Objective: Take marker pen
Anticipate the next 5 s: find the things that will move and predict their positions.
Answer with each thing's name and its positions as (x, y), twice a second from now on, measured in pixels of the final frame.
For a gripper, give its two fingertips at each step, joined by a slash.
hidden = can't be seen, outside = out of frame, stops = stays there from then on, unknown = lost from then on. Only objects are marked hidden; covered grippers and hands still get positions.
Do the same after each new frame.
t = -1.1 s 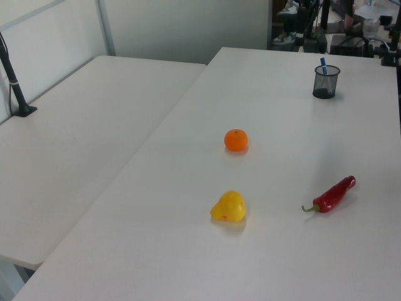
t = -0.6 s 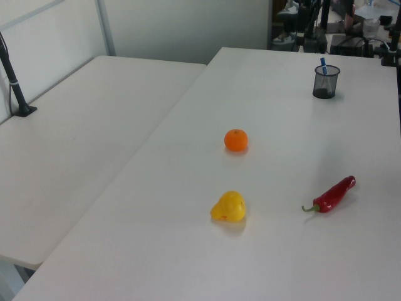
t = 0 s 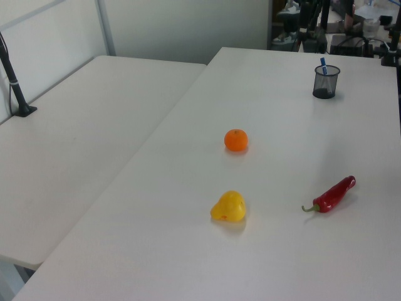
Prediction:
blue and white marker pen: (326, 77) (326, 77) (326, 77) (326, 77) (326, 77) (326, 77) (326, 77) (328, 76) (330, 64) (329, 42) (318, 38)
gripper: (310, 31)/(301, 40) (315, 22)/(308, 32) (313, 24)/(303, 33) (319, 23)/(306, 32) (321, 37)/(308, 46) (326, 45)/(316, 52) (326, 54)/(318, 61) (324, 61)/(320, 63) (323, 56)/(320, 58) (327, 19)/(324, 21) (312, 18)/(310, 20)

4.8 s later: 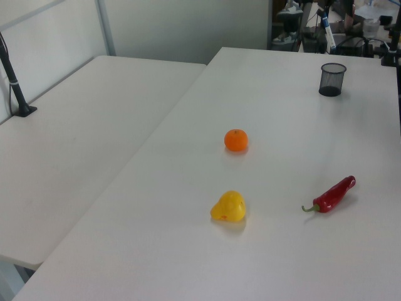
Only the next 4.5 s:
blue and white marker pen: (328, 30) (305, 52) (289, 92) (286, 122) (284, 138) (279, 151) stops
gripper: (322, 12)/(319, 14) (294, 32)/(291, 34) (275, 75)/(273, 77) (269, 111)/(268, 114) (269, 129)/(268, 132) (268, 125)/(265, 134) (269, 116)/(264, 130) (294, 78)/(288, 93) (322, 42)/(312, 54) (309, 44)/(302, 54)

